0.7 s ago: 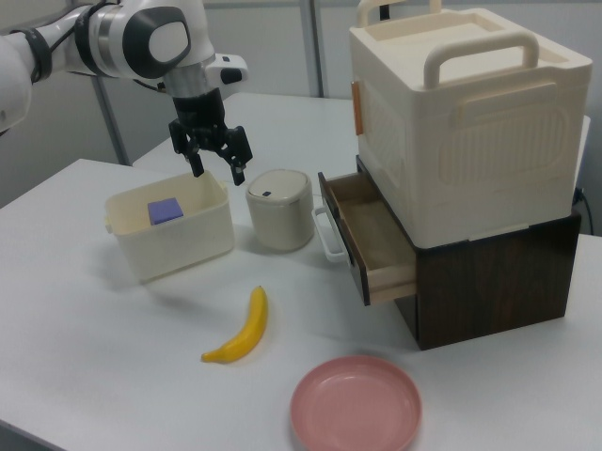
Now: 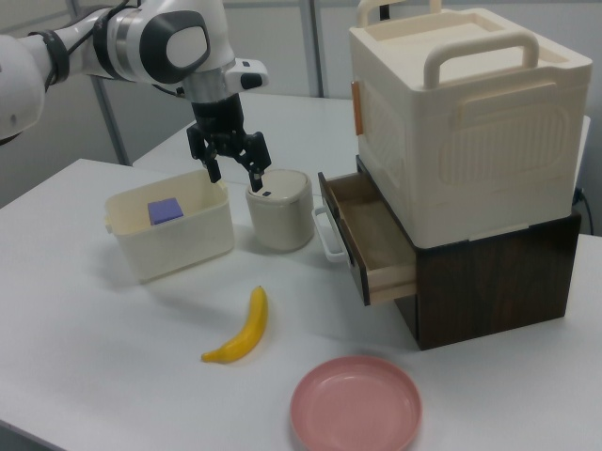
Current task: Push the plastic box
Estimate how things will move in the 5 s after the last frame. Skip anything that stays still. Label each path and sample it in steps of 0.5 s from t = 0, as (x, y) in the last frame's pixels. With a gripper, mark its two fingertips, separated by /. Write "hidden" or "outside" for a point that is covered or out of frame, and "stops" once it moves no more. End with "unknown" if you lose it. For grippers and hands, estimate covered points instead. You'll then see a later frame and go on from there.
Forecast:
gripper: (257, 189)/(219, 181) (257, 189)/(219, 181) (256, 188)/(217, 180) (254, 183)/(211, 180) (256, 186)/(207, 194) (226, 206)/(181, 217) (215, 217)/(174, 230) (207, 221)/(168, 235) (201, 223)/(162, 237) (202, 212)/(163, 226) (211, 186)/(166, 195)

